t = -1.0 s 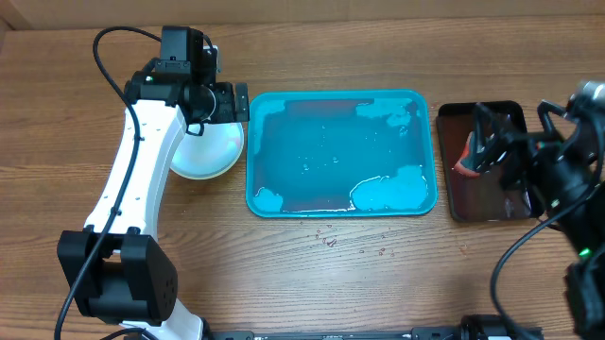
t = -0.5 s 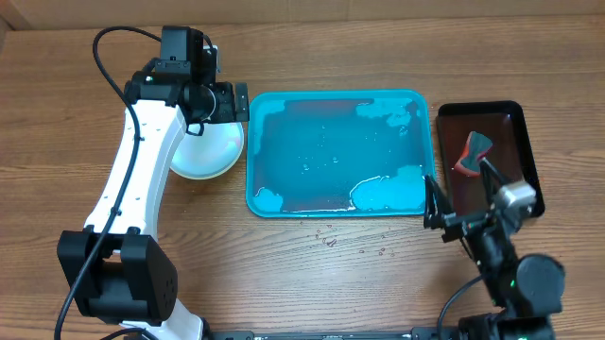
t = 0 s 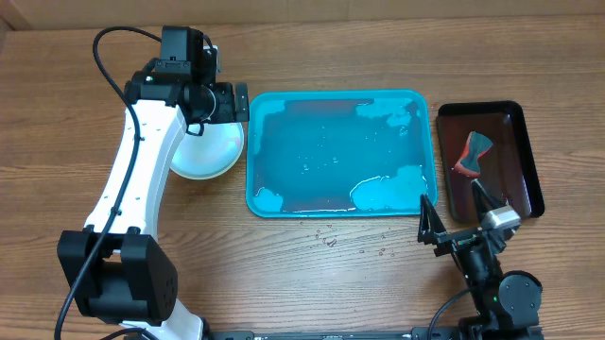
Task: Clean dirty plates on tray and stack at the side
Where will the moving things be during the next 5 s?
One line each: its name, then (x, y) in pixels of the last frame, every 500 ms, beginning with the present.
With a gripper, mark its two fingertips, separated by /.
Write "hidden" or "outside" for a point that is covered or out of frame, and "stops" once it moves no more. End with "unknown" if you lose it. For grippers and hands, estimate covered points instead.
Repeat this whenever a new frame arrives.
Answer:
robot's left gripper: (198, 111)/(244, 106) (198, 111)/(244, 106) (198, 111)/(244, 106) (186, 121)/(233, 117) (151, 131)/(207, 126) (158, 187)/(212, 185) (164, 199)/(217, 199) stops

